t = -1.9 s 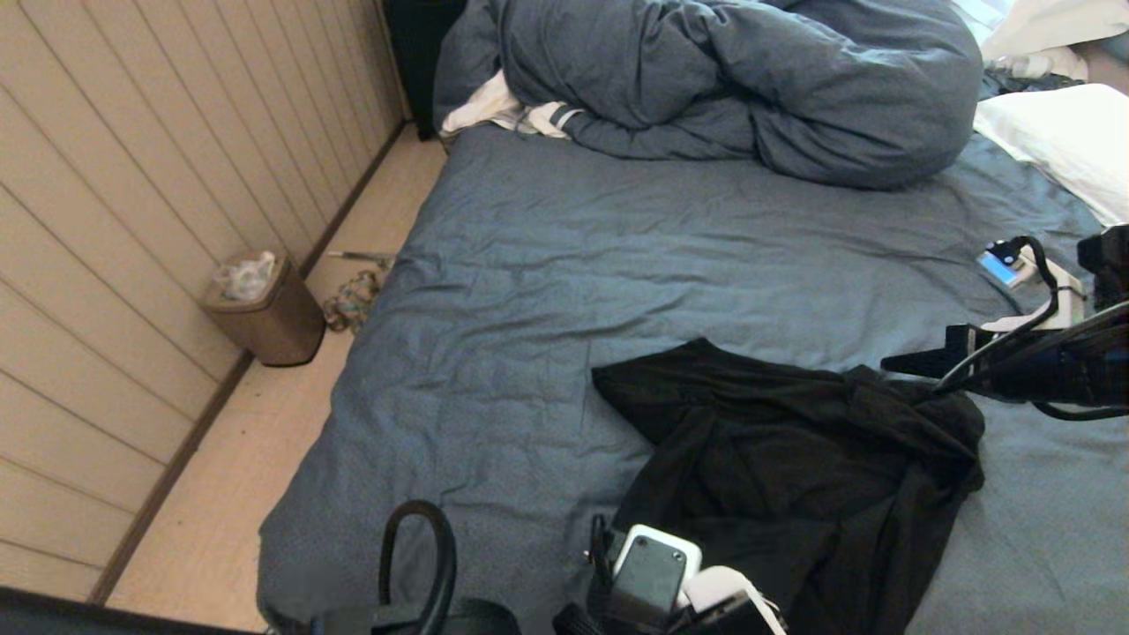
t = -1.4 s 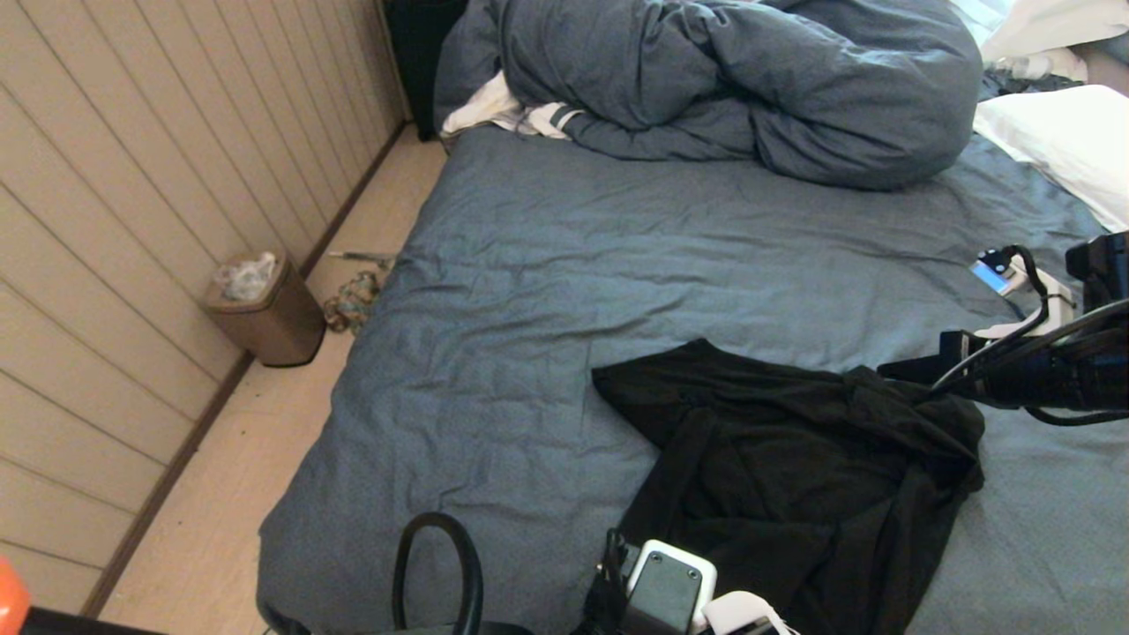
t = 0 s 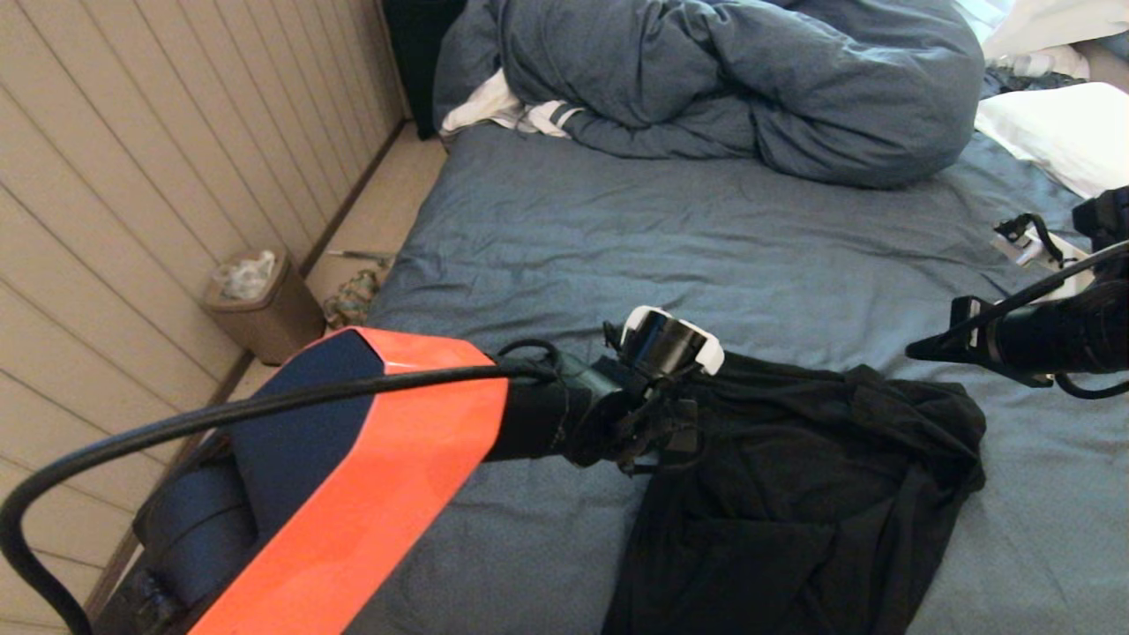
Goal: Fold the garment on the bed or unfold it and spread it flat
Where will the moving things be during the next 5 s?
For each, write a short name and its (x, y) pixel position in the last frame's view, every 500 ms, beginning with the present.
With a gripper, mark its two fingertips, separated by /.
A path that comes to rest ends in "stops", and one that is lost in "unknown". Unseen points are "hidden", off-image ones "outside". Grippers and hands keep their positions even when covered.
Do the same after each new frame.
black T-shirt: (787, 504) (787, 504) (787, 504) (772, 501) (758, 498) (742, 495) (699, 491) (656, 487) (630, 485) stops
robot's left gripper: (658, 419)/(659, 419) (654, 410)/(660, 411) (623, 400)/(671, 405) (617, 401)/(654, 405) (621, 397)/(623, 397) (510, 370)/(512, 370) (402, 361)/(404, 360) (378, 365)/(394, 362) (368, 393)/(420, 392) (372, 381)/(436, 380) (397, 348)/(398, 348)
robot's right gripper: (903, 352)/(905, 353) (907, 358)/(909, 359) (900, 360)/(902, 360) (890, 362)/(892, 363) (890, 359)/(893, 360) (880, 357)/(882, 358) (868, 357)/(870, 358) (859, 357)/(861, 357) (854, 354)/(856, 355) (852, 358)/(855, 359) (839, 354)/(841, 355)

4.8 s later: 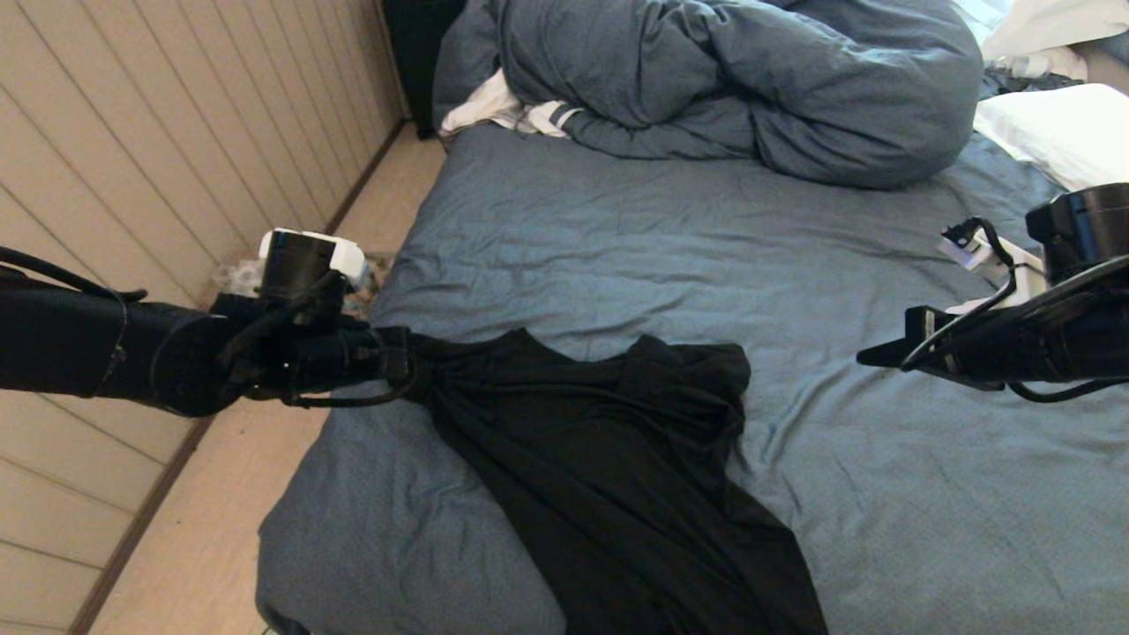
robot's left gripper: (378, 355)/(415, 351) (384, 359)/(386, 358) (385, 389)/(386, 388) (389, 399)/(390, 399) (395, 402)/(395, 401) (396, 406)/(397, 405) (402, 413)/(403, 412) (408, 419)/(409, 419) (410, 421)/(411, 421) (408, 418)/(409, 418) (397, 418)/(398, 417)
robot's right gripper: (852, 358)/(854, 359) (792, 336)/(794, 337) (705, 357)/(710, 357) (656, 374)/(702, 367) (642, 385)/(697, 376) (672, 374)/(674, 374) (726, 350)/(728, 350) (793, 352)/(795, 352) (783, 357)/(819, 358) (768, 350)/(830, 354) (737, 330)/(804, 331)

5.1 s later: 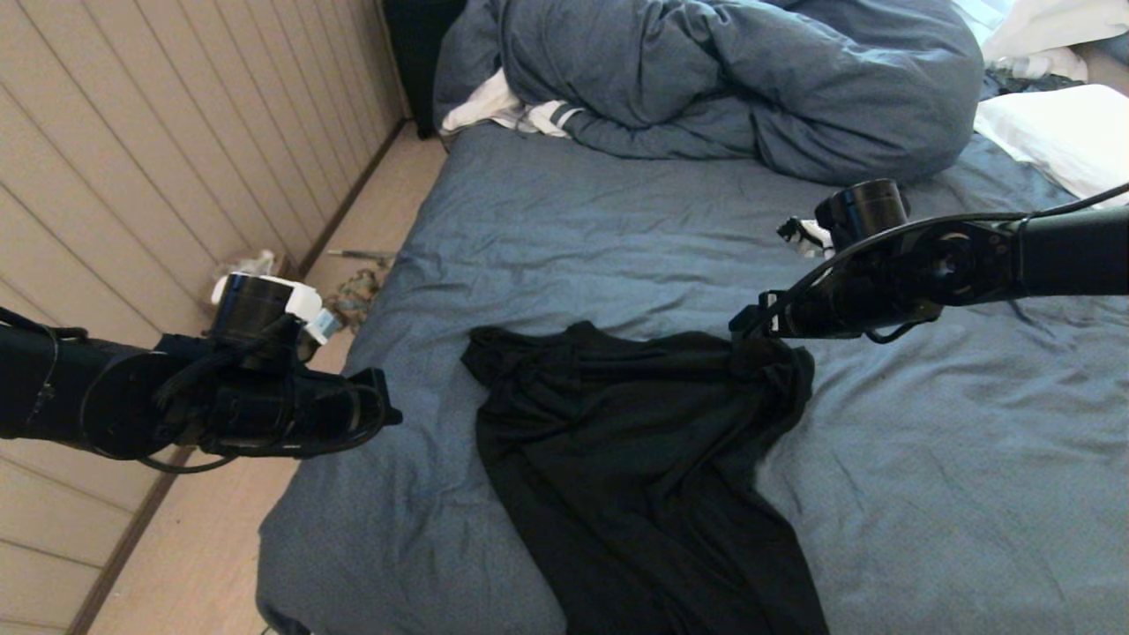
robot's left gripper: (397, 418)/(398, 418) (402, 425)/(403, 424) (410, 433)/(411, 433) (415, 438)/(416, 438) (416, 440)/(417, 440) (419, 443)/(420, 442) (421, 444)/(422, 443) (441, 415)/(442, 414) (511, 403)/(512, 403) (561, 376)/(574, 376) (551, 384)/(601, 384)
robot's right gripper: (731, 327)/(798, 328) (717, 338)/(782, 339) (744, 345)/(756, 345) (789, 322)/(791, 322) (882, 351)/(884, 351) (917, 388)/(930, 391) (911, 385)/(968, 400) (853, 357)/(855, 358) (764, 343)/(766, 343) (780, 372)/(782, 373) (788, 373)/(790, 373)

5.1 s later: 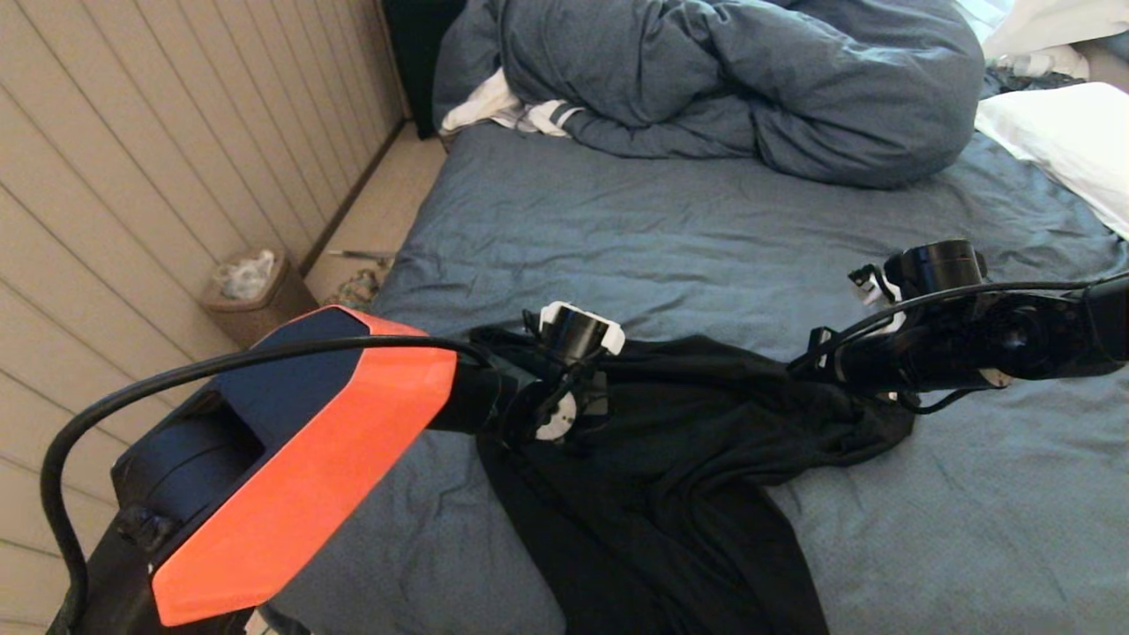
robot's left gripper: (545, 385)/(599, 385) (524, 373)/(580, 371) (549, 367)/(551, 367) (526, 330)/(527, 329) (412, 318)/(414, 318) (360, 355)/(362, 354) (344, 365)/(350, 363) (302, 348)/(353, 331) (344, 310)/(390, 295) (423, 295)/(424, 295) (458, 312)/(459, 312)
robot's right gripper: (788, 374)/(790, 374) (788, 380)/(790, 381) (787, 381)/(789, 381) (787, 382)/(789, 382) (787, 381)/(789, 382) (788, 380)/(790, 381) (791, 379)/(793, 379) (792, 378)/(794, 378) (779, 351)/(781, 352) (733, 313)/(734, 313) (692, 334)/(694, 334)

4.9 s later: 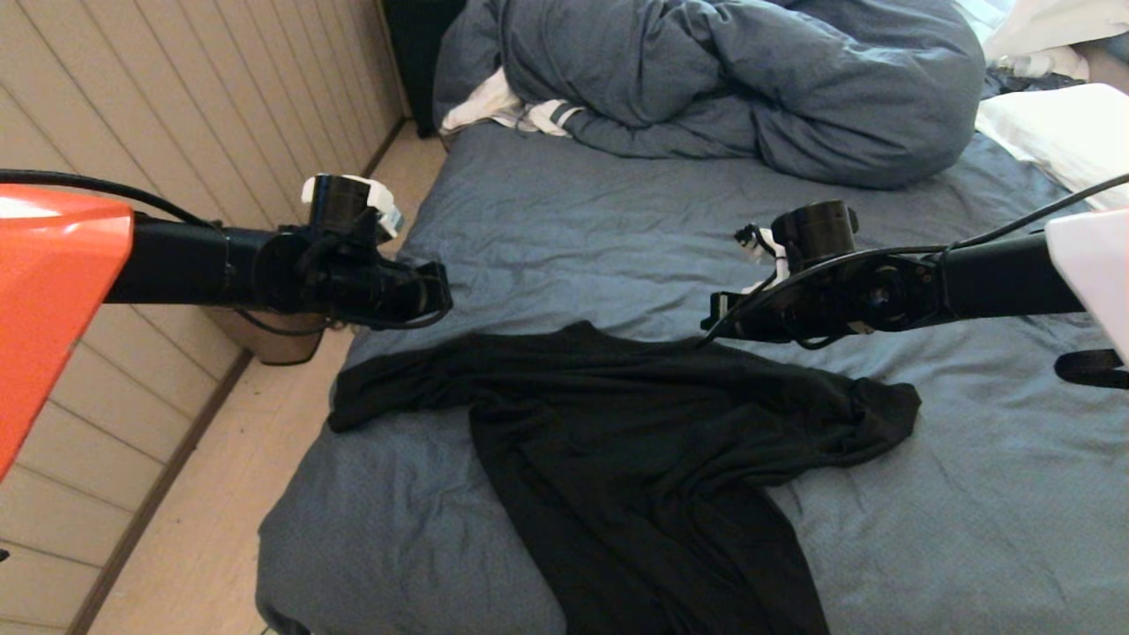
robot's left gripper: (449, 303)/(450, 303) (484, 356)/(485, 356) (507, 429)/(509, 429) (512, 448)/(513, 448) (508, 458)/(509, 458) (509, 466)/(509, 466) (483, 438)/(484, 438) (458, 402)/(459, 402) (456, 397)/(457, 397) (530, 472)/(531, 472) (565, 507)/(566, 507)
robot's right gripper: (703, 324)/(705, 324) (668, 371)/(670, 371) (679, 421)/(681, 421) (672, 472)/(674, 472) (687, 482)/(689, 482) (735, 481)/(737, 481) (819, 467)/(821, 467) (842, 443)/(845, 443) (816, 411)/(819, 411) (775, 456)/(777, 456) (743, 495)/(745, 495)

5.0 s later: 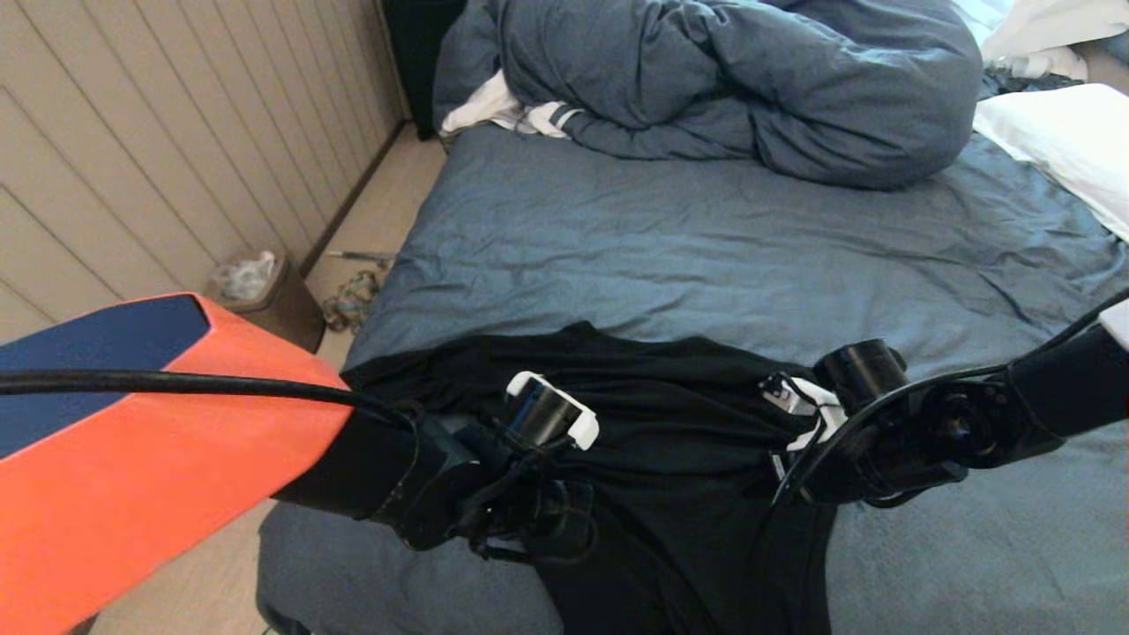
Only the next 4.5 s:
robot's left gripper: (565, 507)/(566, 507) (524, 506)/(525, 506) (491, 504)/(492, 505) (459, 536)/(460, 536) (431, 556)/(432, 556) (429, 501)/(430, 501) (410, 373)/(411, 373) (385, 339)/(386, 339) (393, 376)/(394, 375) (401, 390)/(402, 389)
robot's right gripper: (743, 495)/(745, 495) (731, 505)/(733, 505) (763, 509)/(765, 509) (804, 509)/(806, 509) (822, 516)/(824, 516) (837, 479)/(839, 479) (812, 355)/(814, 356) (726, 298)/(728, 298) (681, 323)/(709, 325) (647, 359)/(697, 358)

